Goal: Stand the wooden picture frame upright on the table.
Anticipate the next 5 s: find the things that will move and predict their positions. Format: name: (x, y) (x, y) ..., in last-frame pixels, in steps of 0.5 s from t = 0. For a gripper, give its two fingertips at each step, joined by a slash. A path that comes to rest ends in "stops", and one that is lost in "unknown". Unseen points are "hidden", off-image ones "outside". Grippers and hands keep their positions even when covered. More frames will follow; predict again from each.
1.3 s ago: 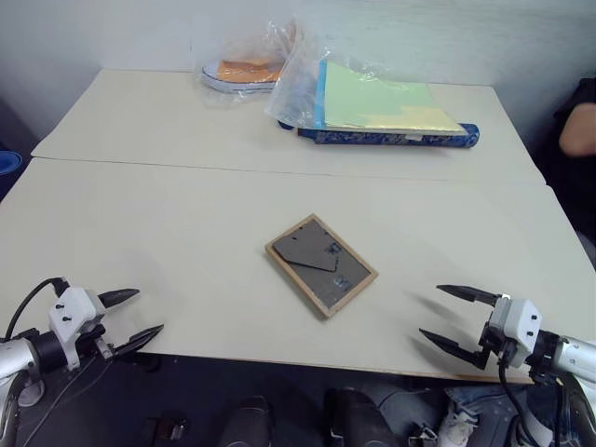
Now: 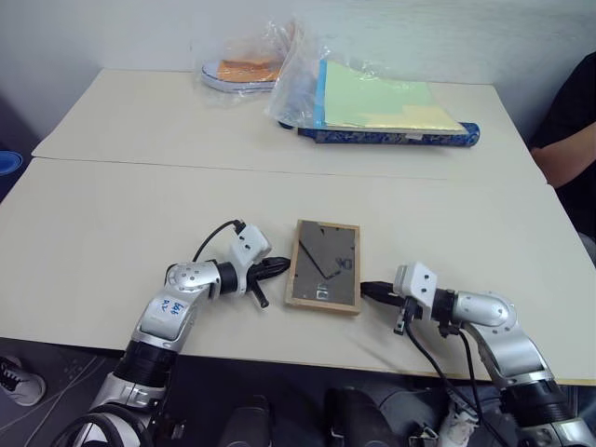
wooden picture frame: (325, 266) (329, 268) (334, 268) (334, 266) (336, 253) (339, 245) (337, 251) (330, 260) (324, 264) (325, 231) (330, 208)
left gripper: (291, 261)/(291, 264) (240, 284)/(251, 290) (298, 279)/(304, 278) (314, 277)/(322, 278) (310, 272)/(318, 271) (310, 270)/(317, 268) (308, 272)/(315, 272) (301, 273)/(308, 272) (294, 271)/(302, 268) (250, 246)/(260, 249) (220, 229)/(231, 242)
right gripper: (359, 285)/(359, 290) (378, 293)/(377, 296) (367, 294)/(367, 297) (366, 292)/(366, 295) (383, 273)/(376, 293) (366, 246)/(351, 278) (356, 243)/(342, 287) (362, 240)/(352, 288) (358, 233)/(352, 273) (364, 228)/(353, 255) (367, 229)/(353, 244)

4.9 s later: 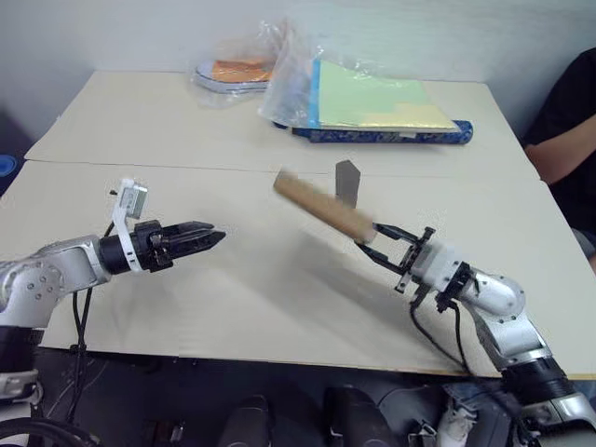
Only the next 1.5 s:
wooden picture frame: (326, 206) (344, 217) (347, 221) (351, 220)
left gripper: (214, 225)/(226, 234) (235, 240)/(246, 268) (232, 237)/(245, 265) (225, 239)/(238, 267)
right gripper: (370, 224)/(354, 241) (361, 244)/(349, 255) (362, 251)/(347, 265) (368, 257)/(351, 282)

